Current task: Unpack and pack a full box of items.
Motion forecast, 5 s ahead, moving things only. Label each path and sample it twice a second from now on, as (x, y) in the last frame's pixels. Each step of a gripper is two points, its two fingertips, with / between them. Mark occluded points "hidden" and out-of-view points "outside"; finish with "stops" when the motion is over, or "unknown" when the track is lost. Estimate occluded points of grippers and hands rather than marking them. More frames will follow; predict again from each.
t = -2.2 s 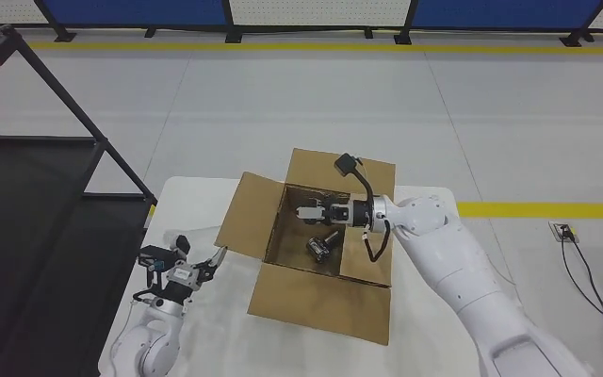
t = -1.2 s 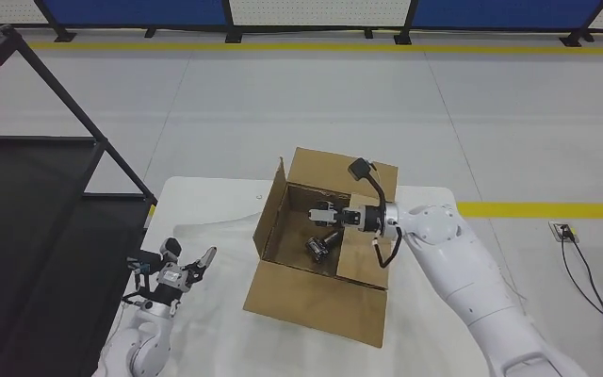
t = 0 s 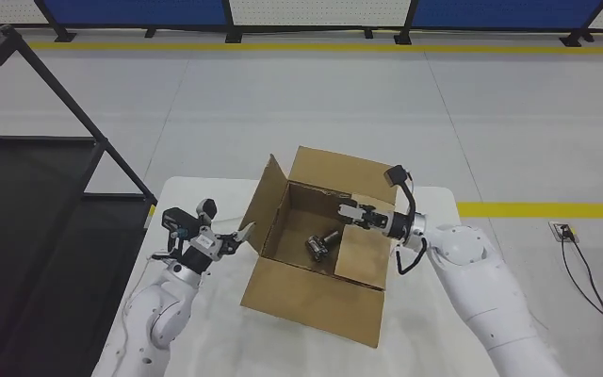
left gripper: (254, 223)/(210, 200) (234, 228)/(190, 212) (224, 232)/(180, 220) (226, 231)/(181, 218) (226, 223)/(177, 204) (232, 214)/(178, 181) (248, 216)/(195, 186) (278, 223)/(229, 197) (307, 229)/(262, 207) (336, 236)/(295, 218) (365, 242)/(329, 228)
right gripper: (338, 209)/(343, 213) (341, 203)/(346, 205) (342, 200)/(348, 200) (344, 200)/(349, 200) (351, 197)/(356, 195) (365, 189)/(371, 184) (378, 190)/(383, 186) (400, 191)/(403, 188) (422, 191)/(423, 191) (444, 192)/(443, 194) (466, 193)/(462, 197)

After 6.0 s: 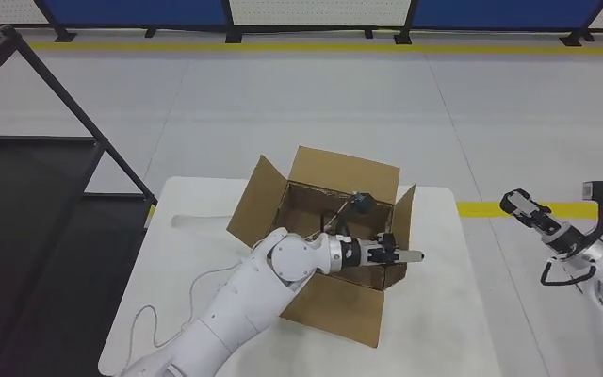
small metal cylinder: hidden (332, 238) (332, 238) (331, 237) (330, 236) (330, 236) (330, 236) (330, 236) (329, 235) (323, 234) (317, 233)
left gripper: (424, 255)/(396, 249) (443, 263)/(415, 255) (443, 260)/(415, 254) (416, 229)/(390, 225) (389, 199)/(365, 195) (346, 185)/(324, 183) (288, 195)/(266, 194) (270, 192)/(247, 197) (257, 193)/(235, 202) (247, 198)/(226, 206) (238, 202)/(217, 210)
right gripper: (510, 194)/(502, 203) (543, 200)/(530, 210) (547, 203)/(533, 214) (518, 202)/(510, 208) (489, 200)/(486, 202) (456, 207)/(459, 202) (422, 223)/(434, 210) (412, 223)/(428, 216) (398, 219)/(416, 217) (384, 213)/(403, 208) (369, 207)/(390, 199)

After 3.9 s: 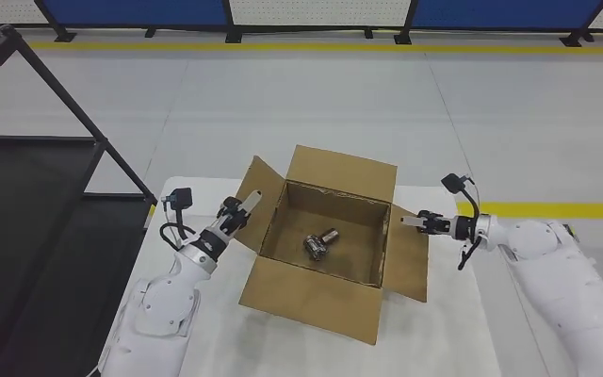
cardboard box: (326, 243) (321, 242) (317, 241) (312, 239) stops
large flanged metal part: (315, 247) (310, 247) (306, 247) (301, 247) (301, 247) (301, 247) (301, 247) (301, 247) (301, 247) (301, 248) (306, 251)
small metal cylinder: (330, 236) (324, 234) (318, 233) (312, 232) (312, 232) (312, 232) (312, 232) hidden hidden hidden (312, 232)
left gripper: (259, 192)/(236, 201) (249, 197)/(228, 205) (240, 201)/(219, 210) (230, 205)/(210, 214) (218, 213)/(199, 219) (200, 217)/(185, 223) (168, 218)/(167, 228) (147, 222)/(161, 232) (150, 220)/(163, 230) (152, 217)/(164, 228) (165, 209)/(175, 222)
right gripper: (401, 221)/(418, 219) (387, 214)/(405, 210) (372, 208)/(393, 200) (357, 202)/(380, 191) (330, 226)/(352, 217) (305, 241)/(326, 233) (289, 247)/(307, 236) (288, 255)/(299, 240) (293, 258)/(297, 239) (298, 255)/(296, 236) (303, 236)/(304, 225)

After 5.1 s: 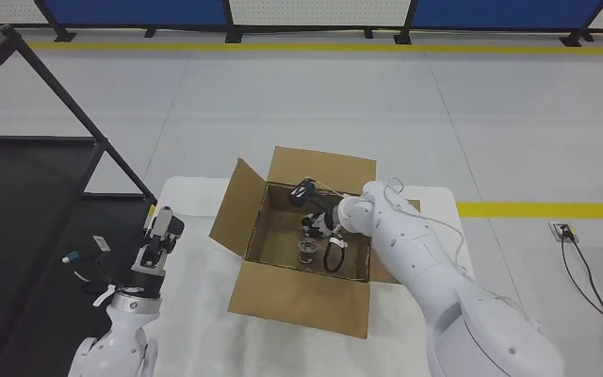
large flanged metal part: (307, 252) (306, 258) (306, 261) (305, 261) (308, 250) (312, 233) (322, 221) (338, 213) (353, 205) (394, 214) (442, 242)
left gripper: (168, 207)/(177, 221) (166, 204)/(176, 218) (165, 203)/(174, 217) (162, 204)/(173, 218) (163, 204)/(173, 218) (168, 202)/(177, 216) (175, 200)/(182, 214) (182, 202)/(186, 214) (189, 203)/(190, 213) (198, 201)/(195, 211) (204, 197)/(198, 206)
right gripper: (304, 233)/(305, 222) (301, 253)/(308, 242) (300, 263)/(308, 251) (300, 266)/(307, 254) (301, 256)/(308, 244) (302, 240)/(309, 229) (311, 229)/(318, 218) (329, 220)/(334, 209) (346, 210)/(351, 200) (387, 218)/(393, 209) (434, 245)/(440, 236)

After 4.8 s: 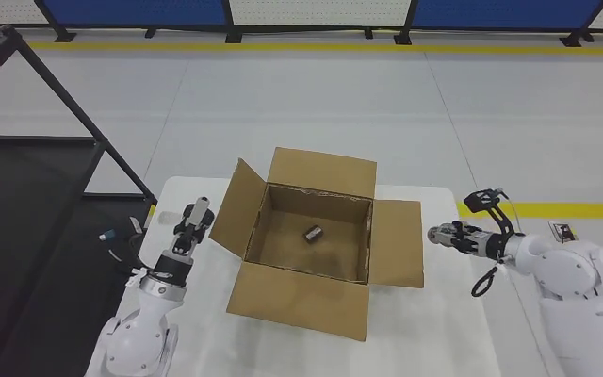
large flanged metal part: (441, 235) (443, 254) (443, 265) (443, 266) hidden hidden hidden (443, 266) stops
left gripper: (204, 198)/(199, 207) (203, 195)/(197, 205) (199, 193)/(194, 203) (185, 196)/(184, 208) (156, 211)/(165, 222) (150, 221)/(163, 231) (159, 222)/(171, 232) (159, 222)/(171, 232) (159, 222)/(171, 232) (159, 222)/(171, 232) (179, 228)/(176, 238)
right gripper: (434, 238)/(440, 229) (434, 257)/(441, 247) (431, 268)/(440, 259) (424, 228)/(442, 229) (357, 222)/(378, 222) (304, 238)/(324, 232) (296, 244)/(313, 234) (293, 247)/(309, 236) (293, 244)/(308, 236) stops

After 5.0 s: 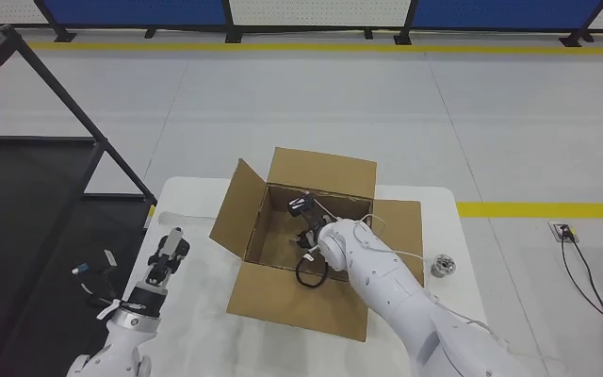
cardboard box: (311, 240) (311, 240) (311, 240) (317, 240) (322, 240) stops
small metal cylinder: hidden hidden (312, 235) (313, 236) (312, 238) (310, 240) (308, 243) (308, 246) (308, 247) (315, 247) (318, 249)
left gripper: (179, 228)/(176, 238) (221, 237)/(204, 245) (256, 245)/(231, 251) (269, 258)/(240, 261) (277, 266)/(246, 268) stops
right gripper: (290, 241)/(307, 234) (293, 242)/(309, 234) (295, 242)/(311, 234) (298, 244)/(313, 234) (298, 248)/(313, 236) (301, 251)/(311, 236) (303, 253)/(310, 237) (302, 255)/(310, 239) (302, 256)/(310, 241) (312, 257)/(320, 241) (315, 261)/(321, 245)

